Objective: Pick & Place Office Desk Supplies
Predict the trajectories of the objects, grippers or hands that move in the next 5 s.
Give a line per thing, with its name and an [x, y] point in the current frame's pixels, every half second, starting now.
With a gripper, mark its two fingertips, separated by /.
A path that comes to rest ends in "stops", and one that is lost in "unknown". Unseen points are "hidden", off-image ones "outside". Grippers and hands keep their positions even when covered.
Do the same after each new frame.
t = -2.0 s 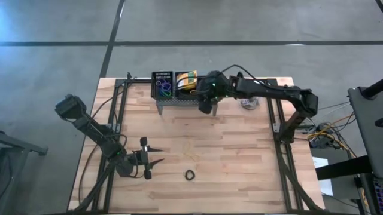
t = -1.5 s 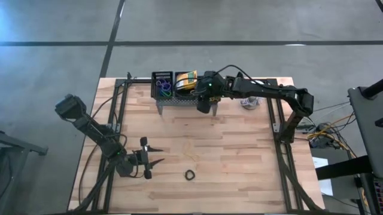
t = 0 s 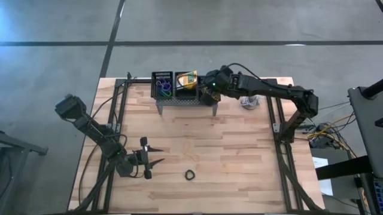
black hair tie: [190, 175] [190, 175] [190, 175] [187, 172] [186, 171] [183, 168] [179, 163] hidden hidden [164, 79] [164, 79]
robot's left gripper: [164, 151]/[165, 159] [164, 151]/[165, 159] [167, 157]/[167, 165] [179, 162]/[179, 170] [185, 173]/[182, 181] [187, 171]/[184, 177] [180, 169]/[180, 169] [172, 110]/[172, 111] [158, 74]/[161, 78] [171, 106]/[173, 113] [163, 158]/[163, 166]
robot's right gripper: [208, 84]/[208, 84] [196, 117]/[198, 113] [192, 175]/[191, 170] [193, 184]/[191, 179] [199, 172]/[198, 168] [209, 154]/[209, 151] [208, 152]/[208, 149] [205, 150]/[206, 148] [205, 151]/[205, 148] [199, 159]/[199, 156] [187, 160]/[188, 153]

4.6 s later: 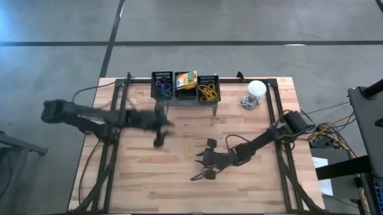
yellow rubber band: [189, 152] [193, 147] [197, 141] [201, 133] [204, 112] [208, 91] stops
robot's left gripper: [175, 122]/[175, 129] [161, 160]/[161, 167] [163, 158]/[163, 165] [164, 156]/[165, 163] [164, 155]/[165, 163] [164, 155]/[165, 162] [166, 149]/[168, 156] [173, 138]/[175, 144] [173, 137]/[175, 144] [172, 137]/[174, 144] [169, 137]/[171, 144]
robot's right gripper: [196, 161]/[197, 156] [186, 159]/[187, 153] [194, 152]/[194, 151] [200, 127]/[200, 127] [211, 84]/[211, 83] [213, 94]/[216, 90] [231, 149]/[230, 144] [238, 136]/[238, 133] stops

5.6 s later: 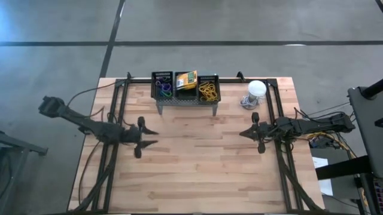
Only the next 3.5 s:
robot's left gripper: [159, 133]/[159, 140] [155, 141]/[152, 148] [149, 134]/[147, 142] [151, 133]/[151, 133] stops

